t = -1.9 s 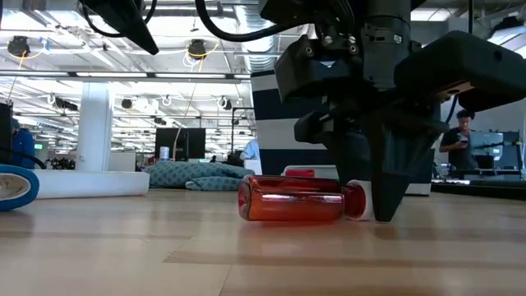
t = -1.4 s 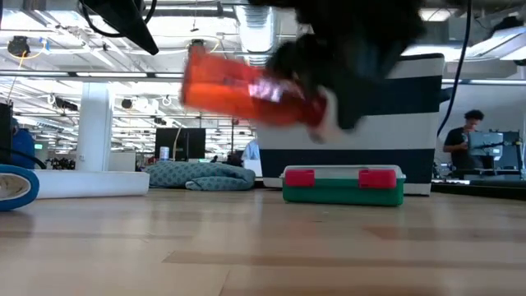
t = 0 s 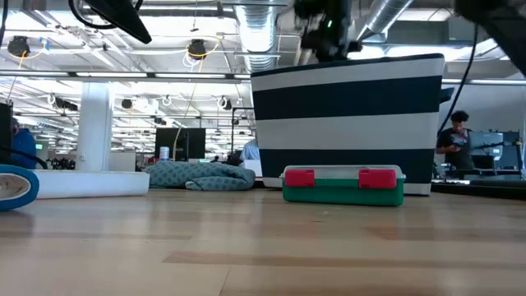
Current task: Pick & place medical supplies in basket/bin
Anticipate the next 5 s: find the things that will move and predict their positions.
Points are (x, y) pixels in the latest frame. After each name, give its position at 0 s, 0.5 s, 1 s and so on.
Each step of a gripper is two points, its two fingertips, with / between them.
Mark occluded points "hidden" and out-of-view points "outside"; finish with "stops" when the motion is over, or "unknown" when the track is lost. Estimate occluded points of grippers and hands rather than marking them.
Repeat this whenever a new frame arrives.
blue tape roll: (12, 187) (12, 187) (12, 187) (12, 187) (12, 187) (12, 187) (12, 187) (8, 182) (9, 173) (83, 138) (240, 54)
robot's left gripper: (149, 42)/(145, 37) (134, 41)/(129, 34) (129, 38)/(125, 30) (104, 38)/(93, 26) (13, 142)/outside (21, 150)/outside (25, 155)/outside (20, 158)/outside outside (117, 133)/(99, 134) outside
robot's right gripper: (325, 84)/(330, 84) (315, 149)/(320, 147) (316, 139)/(324, 136) (320, 53)/(328, 56) outside outside outside outside (310, 21)/(309, 25) outside outside

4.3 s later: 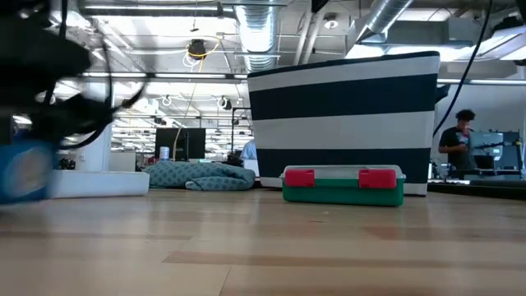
blue tape roll: (20, 172) (177, 88) (302, 21) hidden hidden hidden hidden hidden hidden hidden hidden
robot's left gripper: (48, 194)/outside (256, 2)/(256, 4) (316, 48)/(319, 48) (324, 87)/(329, 90) (313, 73)/(319, 75) (293, 19)/(298, 19) outside outside outside outside outside
robot's right gripper: (313, 9)/(313, 15) outside outside outside outside outside (355, 58)/(353, 69) (338, 175)/(340, 167) (324, 174)/(330, 166) (337, 176)/(339, 167) (366, 172)/(356, 162)

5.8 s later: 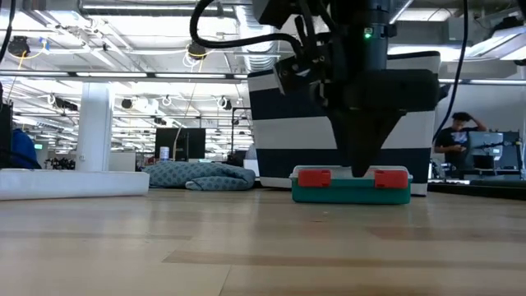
green box with red latches: (351, 185) (351, 185) (352, 185) (354, 185) (358, 184) (380, 182) (360, 89) hidden (388, 39) hidden hidden
robot's right gripper: (357, 175)/(346, 166) (337, 178)/(331, 171) (356, 177)/(348, 170) (355, 177)/(348, 169) (362, 203)/(355, 192) (370, 193)/(370, 192) (349, 100)/(349, 100) outside (377, 12)/(378, 12) (362, 99)/(362, 99) (369, 132)/(371, 132)

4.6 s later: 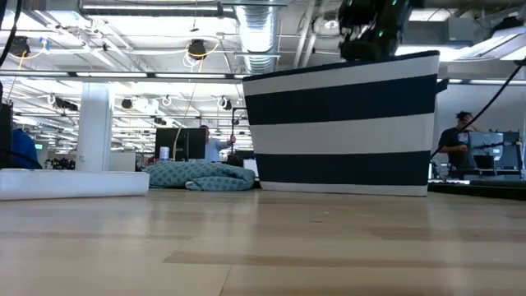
navy and white striped basket: (343, 126) (350, 129) (361, 132) (367, 131) (372, 131) (376, 130) (378, 130) (378, 130) (373, 130) stops
robot's right gripper: (364, 111)/(364, 111) (372, 128)/(375, 128) (362, 93)/(364, 94) (377, 124)/(377, 124) (380, 138)/(384, 137) (364, 88)/(369, 88) (365, 103)/(371, 103) (353, 109)/(358, 112) (356, 115)/(362, 117) (359, 112)/(364, 114) (348, 59)/(352, 62)

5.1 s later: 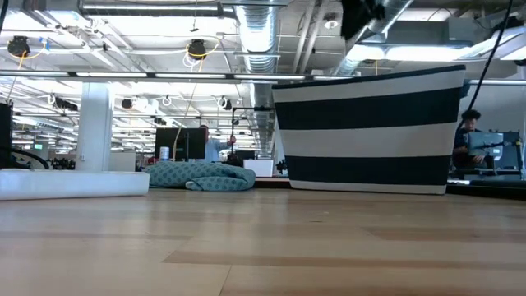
white and teal pill organizer: (69, 184) (69, 184) (69, 184) (94, 186) (169, 193) (178, 194) stops
robot's left gripper: outside (98, 80)/(98, 83) (44, 146)/(44, 147) (66, 173)/(66, 173) (193, 105)/(193, 105) (175, 73)/(175, 73) (166, 46)/(166, 46) (153, 77)/(153, 77) (158, 123)/(158, 123) (163, 128)/(163, 128) (165, 171)/(165, 171)
robot's right gripper: (343, 42)/(346, 45) outside outside outside outside outside outside outside outside/(322, 21) (259, 134)/(276, 157) (261, 155)/(278, 174)

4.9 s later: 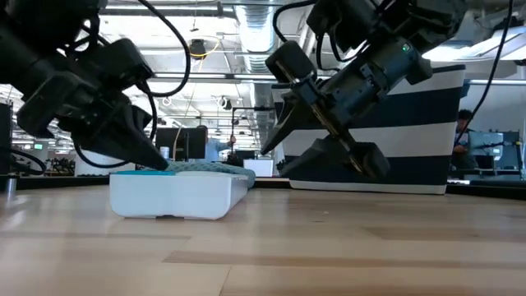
white and teal pill organizer: (178, 194) (188, 195) (198, 196) (204, 194) (217, 182) (240, 167) (264, 170) (276, 110) (286, 34) (320, 19) hidden
robot's left gripper: (166, 164)/(166, 164) (168, 194)/(168, 194) (176, 149)/(176, 149) (172, 177)/(172, 177) (171, 189)/(171, 189) (167, 193)/(167, 193) (188, 168)/(188, 168) (181, 166)/(181, 166) (167, 160)/(167, 160) (163, 168)/(163, 168) (180, 126)/(180, 126)
robot's right gripper: (262, 154)/(279, 174) (259, 152)/(276, 173) (262, 164)/(286, 189) (226, 170)/(249, 199) (227, 172)/(250, 201) (213, 154)/(236, 187) (206, 142)/(227, 175) (196, 112)/(204, 135) outside/(203, 7) outside (323, 79)/(330, 78)

